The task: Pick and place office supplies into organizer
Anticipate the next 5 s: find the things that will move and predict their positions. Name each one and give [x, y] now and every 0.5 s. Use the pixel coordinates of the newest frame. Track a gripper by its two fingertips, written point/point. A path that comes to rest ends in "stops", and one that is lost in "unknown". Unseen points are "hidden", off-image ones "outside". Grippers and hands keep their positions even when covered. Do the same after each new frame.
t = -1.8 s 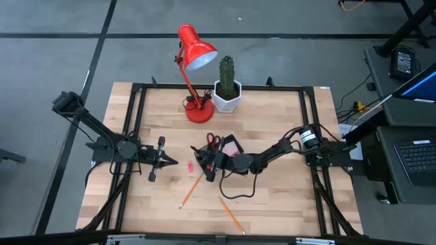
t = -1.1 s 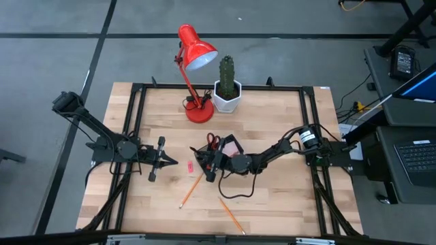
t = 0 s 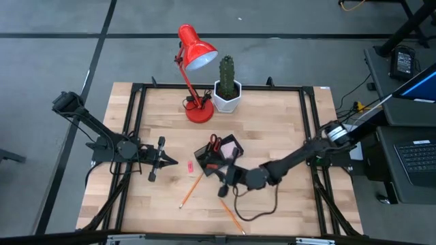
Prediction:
robot's right gripper: [207, 165]/[209, 160] [219, 180]/[221, 175] [229, 203]/[231, 198] [234, 214]/[237, 209] [228, 213]/[230, 209] [226, 214]/[228, 210] [228, 211]/[230, 207] [230, 208]/[232, 204] [229, 207]/[232, 203] stops

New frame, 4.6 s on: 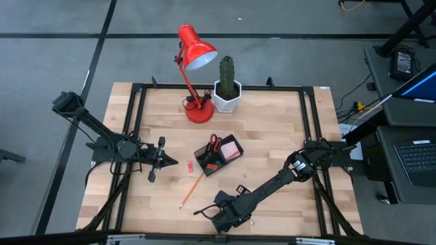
orange pencil: [236, 210] [236, 209] hidden hidden [218, 182] [212, 175] [205, 168] [212, 175] [213, 169] [210, 158] [208, 151]
robot's right gripper: [231, 203]/[231, 203] [231, 204]/[231, 203] [224, 202]/[224, 201] [217, 187]/[217, 186] [212, 172]/[213, 171] [204, 161]/[205, 160] [200, 164]/[200, 163] [208, 169]/[209, 168] [210, 161]/[211, 161] [208, 146]/[209, 145] [206, 142]/[207, 142]

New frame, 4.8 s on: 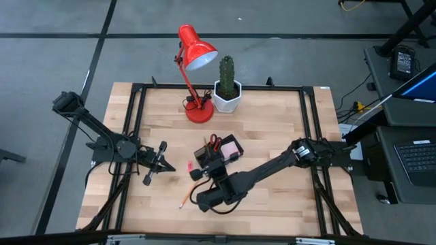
robot's left gripper: [176, 171]/[176, 171] [176, 171]/[176, 171] [176, 171]/[176, 171] [176, 171]/[176, 171] [176, 171]/[176, 171] [175, 173]/[175, 173] [175, 172]/[175, 173] [177, 166]/[177, 167] [182, 161]/[181, 165] [185, 166]/[186, 171] [187, 163]/[190, 167]
robot's right gripper: [206, 145]/[208, 144] [205, 138]/[206, 137] [207, 142]/[208, 142] [207, 144]/[208, 144] [200, 147]/[204, 145] [186, 158]/[192, 152] [205, 158]/[207, 152] [222, 164]/[223, 158] [231, 161]/[232, 155] [234, 152]/[235, 147] [233, 145]/[234, 140]

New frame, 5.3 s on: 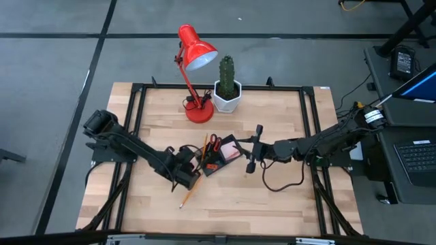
pink eraser: hidden hidden hidden hidden hidden hidden [189, 174] [200, 175] [211, 167] stops
robot's left gripper: [187, 160]/[191, 164] [190, 165]/[194, 168] [189, 165]/[193, 168] [186, 168]/[190, 171] [185, 170]/[189, 173] [187, 170]/[189, 171] [186, 172]/[188, 173] [199, 180]/[200, 182] [208, 169]/[209, 171] stops

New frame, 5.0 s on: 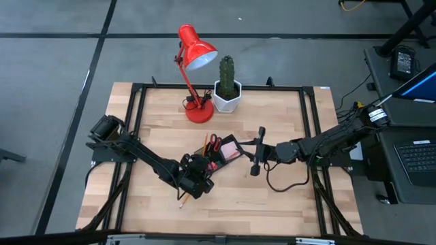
robot's left gripper: [209, 168]/[210, 170] [208, 169]/[210, 170] [207, 168]/[210, 171] [211, 173]/[214, 178] [193, 184]/[196, 189] [195, 190]/[198, 194] [209, 209]/[211, 214] [200, 192]/[203, 197] [193, 183]/[197, 188] [192, 185]/[196, 189] [190, 187]/[194, 191]
robot's right gripper: [236, 149]/[237, 144] [237, 151]/[237, 146] [237, 154]/[238, 148] [237, 155]/[238, 150] [237, 155]/[238, 150] [237, 155]/[238, 150] [237, 155]/[238, 150] [238, 158]/[238, 152] stops

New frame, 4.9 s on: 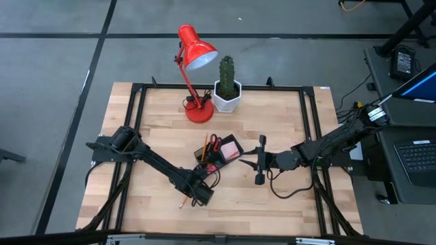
orange pencil: [191, 190] [191, 190] [191, 191] [189, 191] hidden [186, 174] [192, 158] [203, 153] stops
robot's left gripper: [190, 187]/[194, 191] [191, 189]/[192, 191] [191, 190]/[192, 191] [188, 191]/[189, 192] [189, 189]/[189, 190] [197, 175]/[197, 176] [197, 153]/[198, 154] [208, 149]/[209, 150] stops

